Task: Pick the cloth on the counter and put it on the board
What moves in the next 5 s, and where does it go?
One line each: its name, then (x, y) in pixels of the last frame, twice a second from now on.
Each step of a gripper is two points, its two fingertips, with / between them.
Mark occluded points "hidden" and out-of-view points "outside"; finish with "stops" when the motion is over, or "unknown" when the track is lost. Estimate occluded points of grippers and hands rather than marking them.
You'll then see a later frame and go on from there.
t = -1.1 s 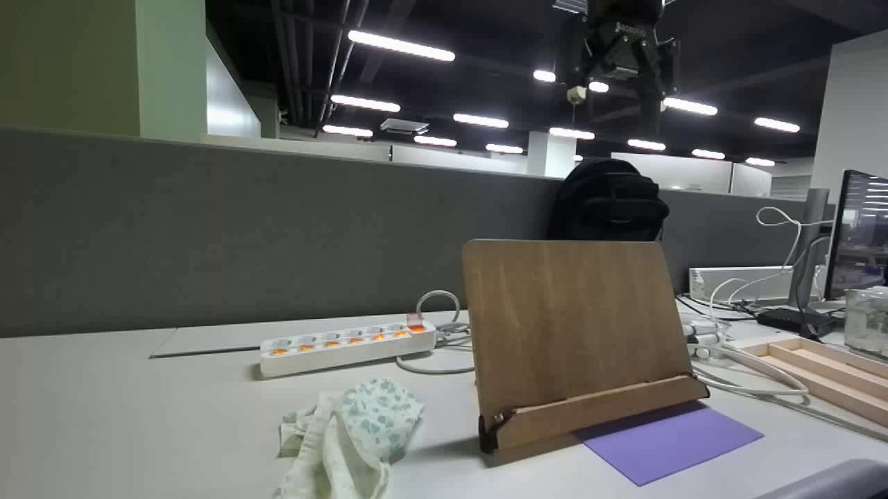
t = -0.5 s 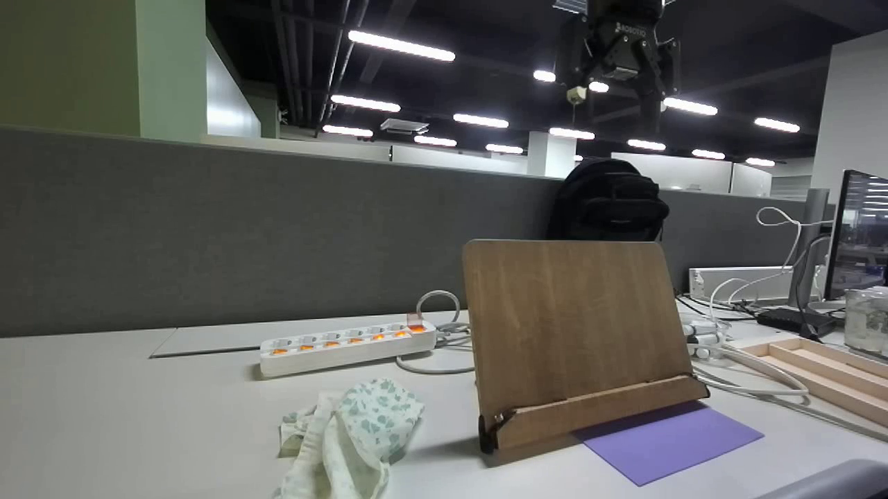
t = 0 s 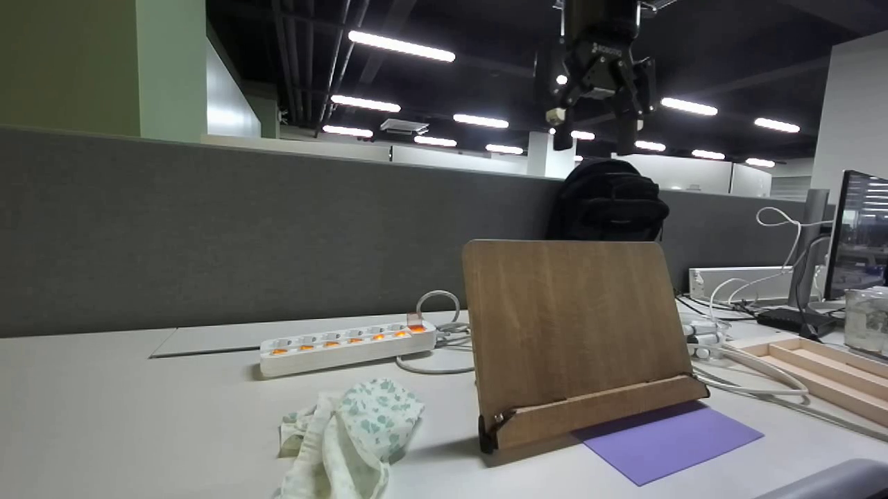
white cloth with green pattern: (350, 442) (350, 442) (350, 442) (350, 442) (349, 443) (349, 445) (350, 434) (352, 410) (353, 358) (394, 252) (462, 181)
black two-finger gripper: (562, 150)/(626, 154) (448, 253)/(529, 243) (389, 342)/(477, 321) (356, 416)/(449, 386) (346, 455)/(431, 426) (346, 477)/(417, 454) (349, 456)/(400, 440) (354, 395)/(379, 389) (369, 299)/(376, 300) (411, 172)/(416, 173) (467, 110)/(471, 112)

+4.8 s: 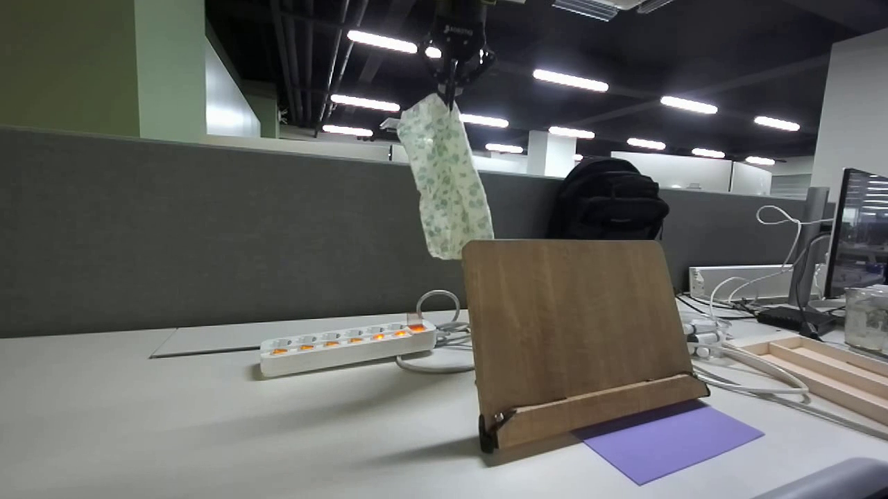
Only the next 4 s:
white cloth with green pattern: (447, 180) (485, 181) (518, 199) (550, 216) (573, 224) (576, 235) (563, 270) (555, 298) (552, 308)
black two-finger gripper: (447, 111)/(451, 112) (497, 110)/(502, 111) (543, 126)/(549, 128) (593, 154)/(599, 155) (632, 182)/(639, 183) (629, 195)/(636, 197) (602, 208)/(620, 211) (570, 204)/(615, 209) (548, 194)/(615, 198)

